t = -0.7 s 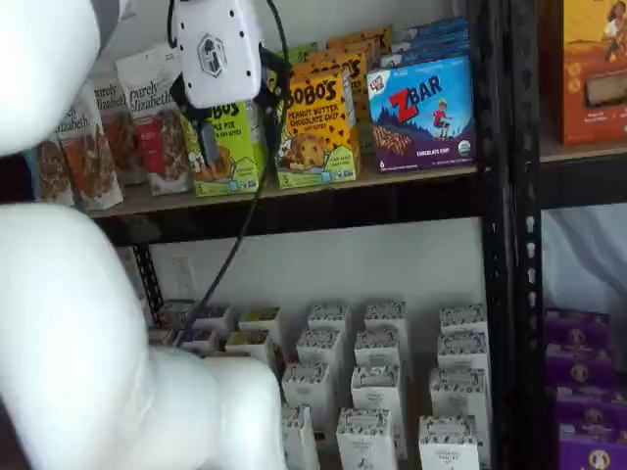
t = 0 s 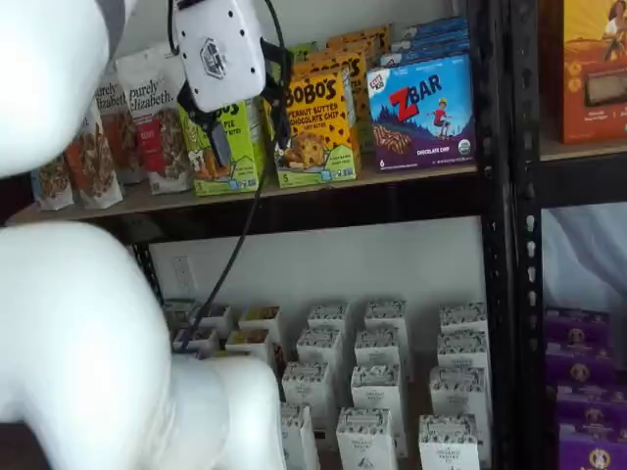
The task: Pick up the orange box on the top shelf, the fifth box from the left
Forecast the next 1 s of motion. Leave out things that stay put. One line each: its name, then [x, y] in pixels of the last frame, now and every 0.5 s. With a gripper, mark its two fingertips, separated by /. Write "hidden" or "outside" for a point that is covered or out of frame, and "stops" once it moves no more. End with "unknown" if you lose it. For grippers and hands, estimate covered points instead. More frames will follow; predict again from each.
gripper: [230, 158]/[286, 142] [231, 149]/[286, 136] [239, 132]/[291, 119]

